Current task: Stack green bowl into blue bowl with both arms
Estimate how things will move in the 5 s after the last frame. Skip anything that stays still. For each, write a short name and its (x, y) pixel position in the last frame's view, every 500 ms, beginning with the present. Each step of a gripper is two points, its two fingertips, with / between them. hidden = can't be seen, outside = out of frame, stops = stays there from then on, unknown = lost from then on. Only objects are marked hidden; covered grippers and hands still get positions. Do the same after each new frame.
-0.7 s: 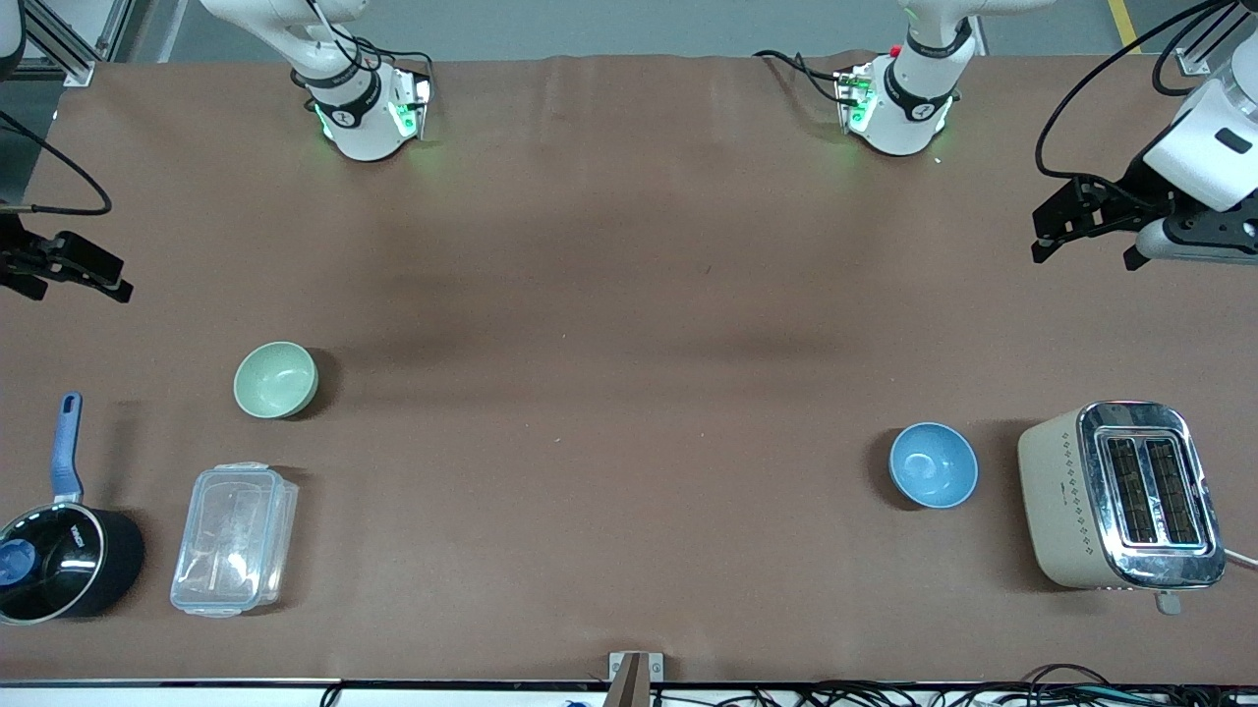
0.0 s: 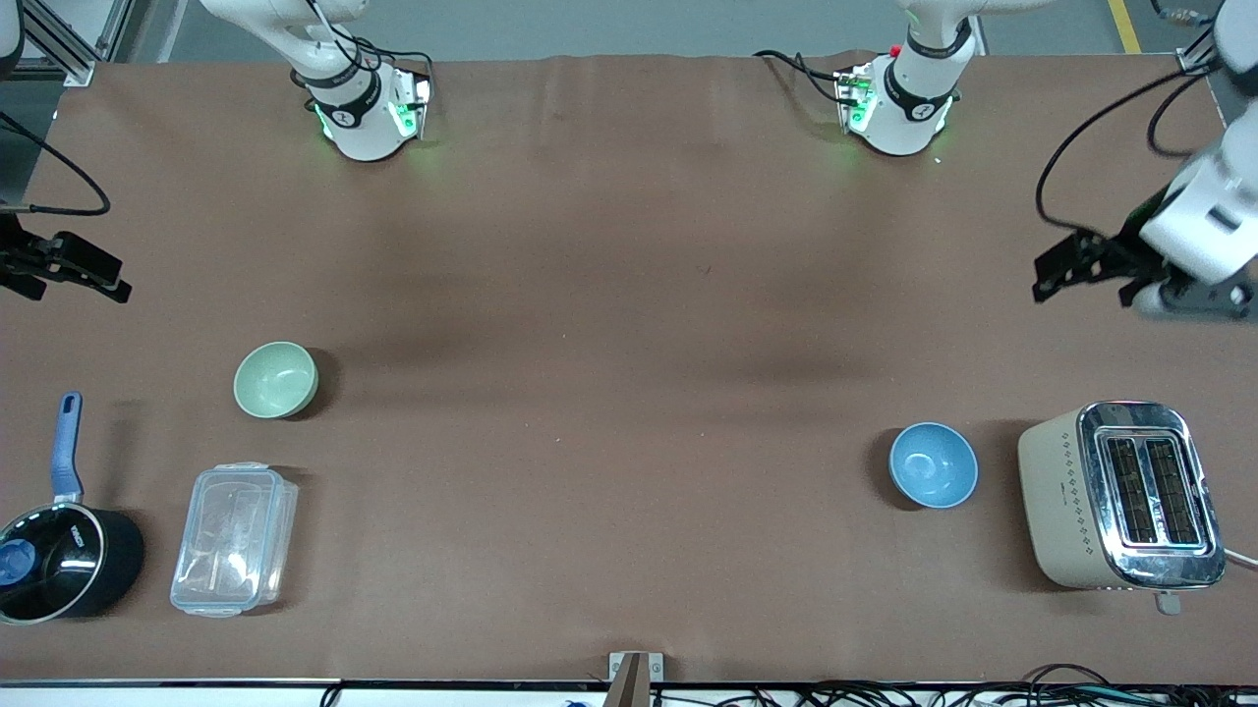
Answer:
green bowl: (275, 379) (275, 379) (275, 379) (275, 379) (275, 379) (275, 379) (275, 379) (294, 372) (312, 365) (344, 357) (462, 342)
blue bowl: (932, 465) (932, 465) (932, 465) (923, 467) (868, 463) (700, 407) (613, 367) (606, 365) (600, 363) stops
robot's left gripper: (1039, 294)/(1119, 298) (981, 408)/(1044, 409) (954, 454)/(999, 455) (959, 467)/(970, 467) (912, 473)/(915, 473) (735, 408)/(738, 408) (649, 363)/(652, 363) (617, 374)/(640, 370) (784, 421)/(851, 411) (964, 366)/(1048, 366) (1037, 281)/(1125, 291)
robot's right gripper: (45, 293)/(124, 296) (45, 293)/(124, 296) (49, 293)/(126, 296) (103, 312)/(167, 316) (175, 345)/(229, 350) (224, 357)/(270, 363) (250, 365)/(285, 370) (264, 378)/(267, 378) (253, 374)/(254, 374) (322, 357)/(324, 358) (432, 337)/(434, 338)

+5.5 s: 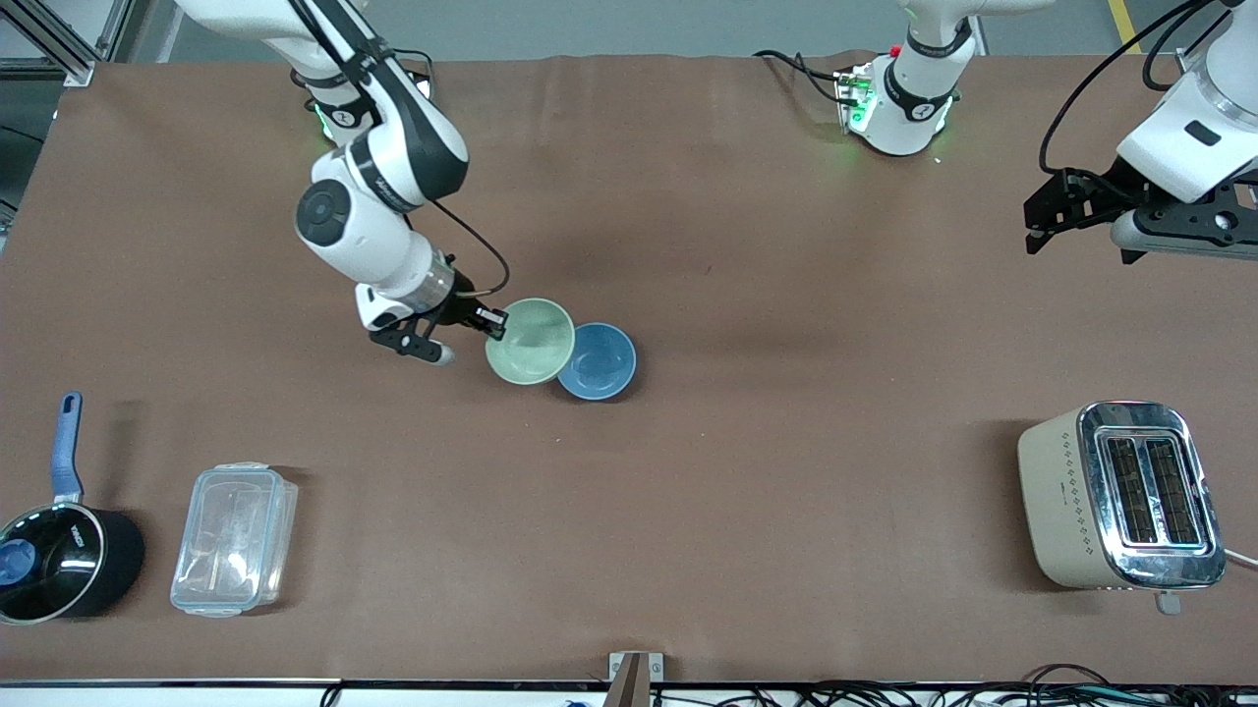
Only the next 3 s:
green bowl: (531, 340) (575, 348) (595, 351) stops
robot's left gripper: (1032, 249)/(1119, 258) (1030, 245)/(1117, 254) (1035, 239)/(1121, 247) (1046, 234)/(1133, 242) stops
robot's right gripper: (497, 333)/(499, 334) (542, 339)/(544, 340) (563, 339)/(565, 340) (546, 336)/(574, 348) (419, 330)/(473, 352) (172, 350)/(241, 363) (49, 260)/(131, 271)

